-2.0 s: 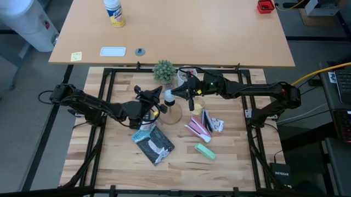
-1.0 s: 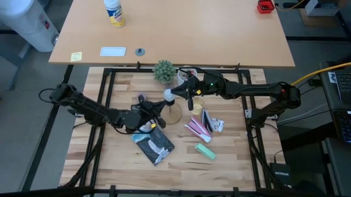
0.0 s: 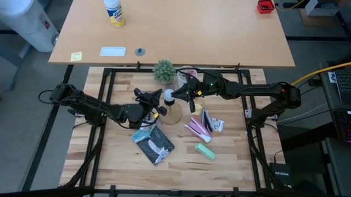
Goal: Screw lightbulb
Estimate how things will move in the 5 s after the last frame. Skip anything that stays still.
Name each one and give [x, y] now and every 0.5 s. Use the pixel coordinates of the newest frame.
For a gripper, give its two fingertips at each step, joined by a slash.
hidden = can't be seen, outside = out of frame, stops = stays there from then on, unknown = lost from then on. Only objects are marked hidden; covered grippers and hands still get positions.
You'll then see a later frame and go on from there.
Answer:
robot's left gripper: [162, 89]/[162, 89] [165, 95]/[165, 95] [168, 97]/[168, 97] [168, 97]/[168, 97] [168, 97]/[168, 97] [167, 94]/[167, 94] [167, 89]/[167, 89] stops
robot's right gripper: [172, 96]/[172, 95] [171, 95]/[171, 94] [171, 95]/[171, 93] [171, 95]/[171, 93] [171, 95]/[171, 93] [171, 95]/[171, 93] [171, 95]/[171, 93] [171, 87]/[171, 86] [172, 88]/[172, 87] [171, 91]/[171, 89] [171, 91]/[171, 90]

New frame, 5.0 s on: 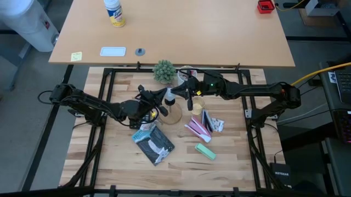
robot's left gripper: [167, 89]/[167, 89] [167, 92]/[167, 92] [168, 102]/[168, 102] [168, 99]/[168, 99] [166, 97]/[166, 97] [163, 92]/[163, 92] [162, 87]/[162, 87] [168, 93]/[168, 93] stops

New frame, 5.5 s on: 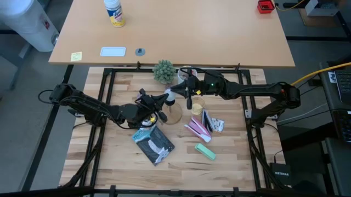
robot's left gripper: [168, 95]/[168, 95] [168, 95]/[168, 95] [168, 95]/[168, 95] [169, 106]/[169, 106] [164, 99]/[164, 99] [165, 102]/[165, 102] [168, 102]/[168, 102] [163, 96]/[163, 96] [161, 90]/[161, 90] [169, 105]/[169, 105] [165, 99]/[165, 99]

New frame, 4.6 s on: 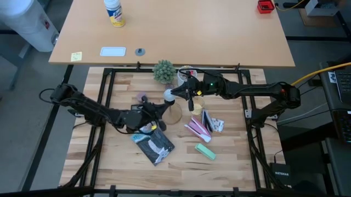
robot's left gripper: [170, 104]/[170, 104] [164, 98]/[164, 98] [162, 94]/[162, 94] [168, 105]/[168, 105] [168, 101]/[168, 101] [163, 96]/[163, 96] [161, 89]/[161, 89] [168, 104]/[168, 104] [168, 101]/[168, 101] [165, 97]/[165, 97] [164, 92]/[164, 92]

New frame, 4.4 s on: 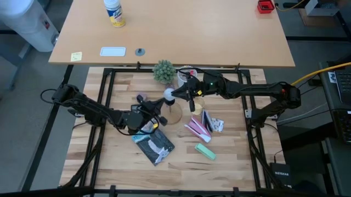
robot's right gripper: [172, 96]/[172, 94] [172, 97]/[172, 96] [172, 97]/[172, 96] [173, 100]/[172, 99] [174, 100]/[174, 98] [174, 88]/[175, 87] [173, 89]/[173, 87] [173, 92]/[173, 90] [174, 98]/[174, 96] [175, 96]/[175, 95] [177, 88]/[177, 86]

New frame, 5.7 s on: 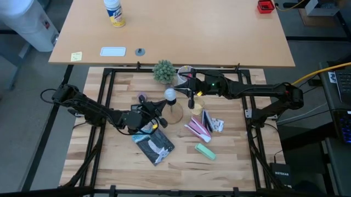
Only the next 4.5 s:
robot's left gripper: [167, 100]/[167, 100] [166, 98]/[166, 98] [164, 95]/[164, 95] [163, 93]/[163, 93] [163, 96]/[163, 96] [168, 101]/[168, 101] [168, 100]/[168, 100] [167, 100]/[167, 100] [167, 100]/[167, 100] [167, 103]/[167, 103]
robot's right gripper: [175, 89]/[175, 87] [175, 92]/[175, 91] [175, 97]/[175, 95] [175, 99]/[175, 97] [178, 90]/[178, 88] [175, 88]/[176, 86] [176, 91]/[176, 89] [176, 95]/[176, 93] [176, 99]/[176, 97] [178, 92]/[178, 90]

